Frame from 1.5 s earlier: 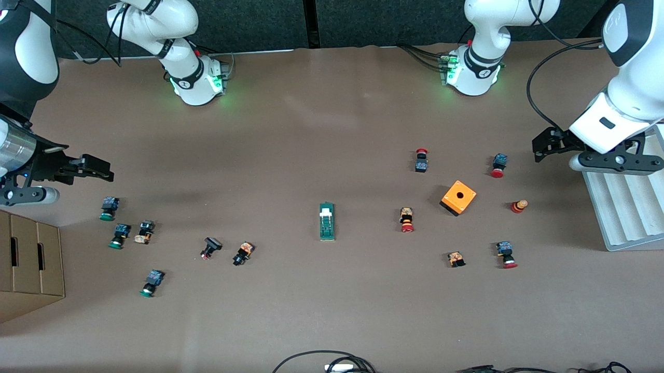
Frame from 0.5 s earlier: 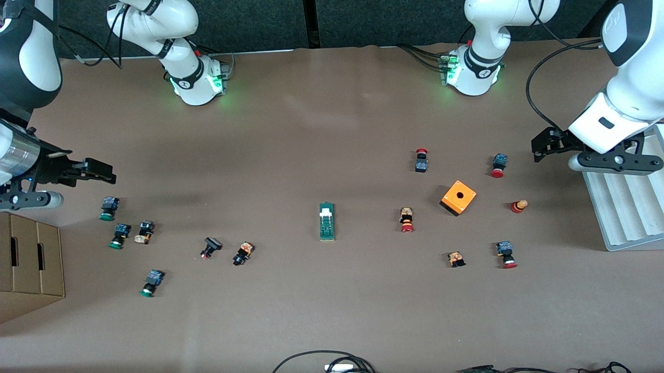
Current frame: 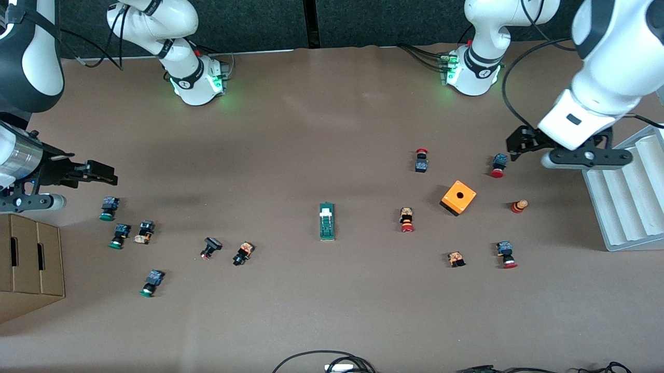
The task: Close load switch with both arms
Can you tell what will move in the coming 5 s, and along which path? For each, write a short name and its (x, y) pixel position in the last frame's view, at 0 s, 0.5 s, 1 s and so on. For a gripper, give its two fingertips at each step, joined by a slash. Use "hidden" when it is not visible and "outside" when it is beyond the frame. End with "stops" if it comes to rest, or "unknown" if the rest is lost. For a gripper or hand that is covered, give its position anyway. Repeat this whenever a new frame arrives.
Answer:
robot's left gripper: (514, 159)/(557, 159) (472, 154)/(513, 151) (418, 157)/(455, 148) (373, 162)/(409, 149) (335, 174)/(368, 162) (311, 184)/(340, 175) (309, 191)/(337, 186) (314, 201)/(341, 198) (317, 207)/(342, 203) (312, 208)/(335, 204) (315, 209)/(337, 206)

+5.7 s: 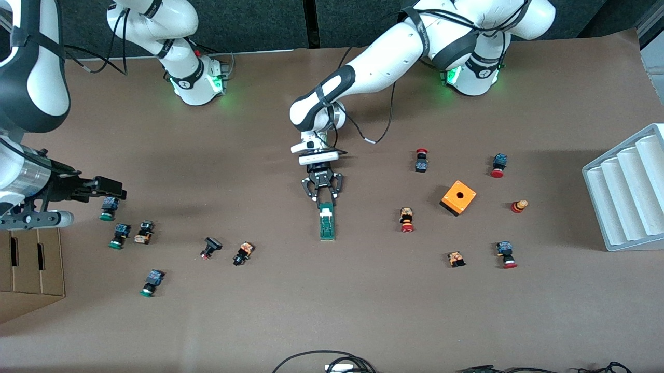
robot's right gripper: (90, 198)/(124, 196) (105, 207)/(139, 203) (152, 221)/(185, 210) (186, 241)/(214, 220) (227, 244)/(248, 218) (259, 252)/(275, 223) (285, 245)/(295, 217) (297, 238)/(305, 210) (302, 234)/(309, 207) (306, 231)/(311, 205) (313, 229)/(318, 203)

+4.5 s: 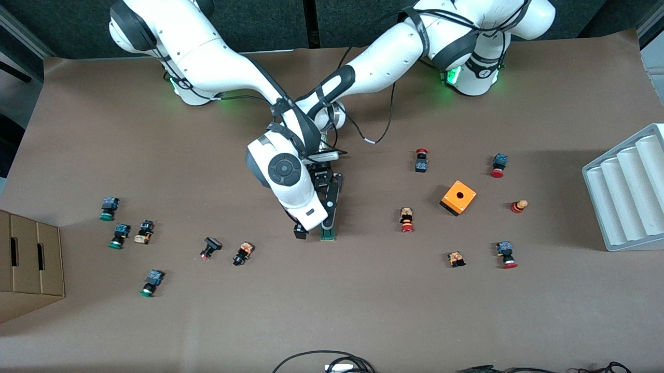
robot's right gripper: (306, 231)/(311, 205) (314, 229)/(318, 203) (319, 231)/(323, 206) (319, 232)/(323, 207) (323, 228)/(327, 203) (319, 231)/(324, 206) (320, 231)/(324, 206) (320, 232)/(325, 207) (323, 233)/(327, 208) stops

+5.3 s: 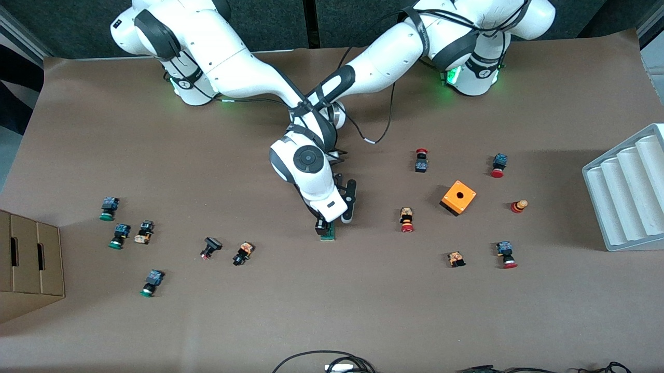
robot's right gripper: (326, 230)/(330, 210) (326, 230)/(330, 211) (324, 233)/(328, 213) (318, 239)/(322, 219) (318, 238)/(322, 219) (320, 238)/(324, 220) (324, 239)/(328, 222) (325, 241)/(330, 224) (326, 243)/(330, 226) stops

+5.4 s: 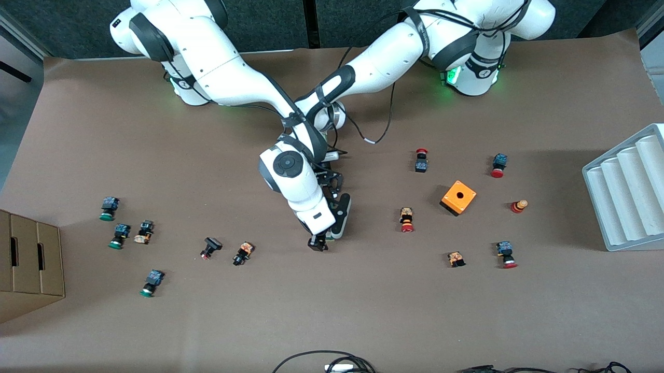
robot's right gripper: (325, 248)/(331, 232) (325, 249)/(331, 232) (326, 250)/(331, 233) (326, 250)/(331, 234) (326, 252)/(332, 234) (321, 258)/(331, 233) (321, 250)/(332, 224) (306, 238)/(323, 210) (288, 227)/(311, 202) (246, 224)/(274, 199) (200, 226)/(230, 205)

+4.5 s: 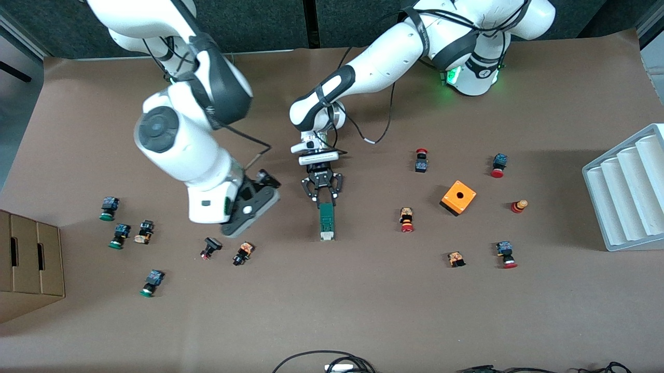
robot's left gripper: (320, 210)/(333, 207) (320, 210)/(333, 207) (320, 210)/(333, 207) (315, 208)/(337, 204) (314, 206)/(339, 199) (313, 198)/(338, 190) (315, 191)/(340, 185) (324, 189)/(351, 186) (333, 190)/(362, 191) (357, 200)/(391, 208) (403, 209)/(441, 218)
robot's right gripper: (246, 224)/(273, 199) (199, 226)/(229, 205) (155, 224)/(186, 209) (127, 209)/(160, 202) (90, 186)/(125, 182) (76, 188)/(113, 185) (66, 192)/(104, 191) (80, 195)/(117, 194) (82, 191)/(118, 192) (83, 189)/(119, 190) (84, 186)/(120, 188)

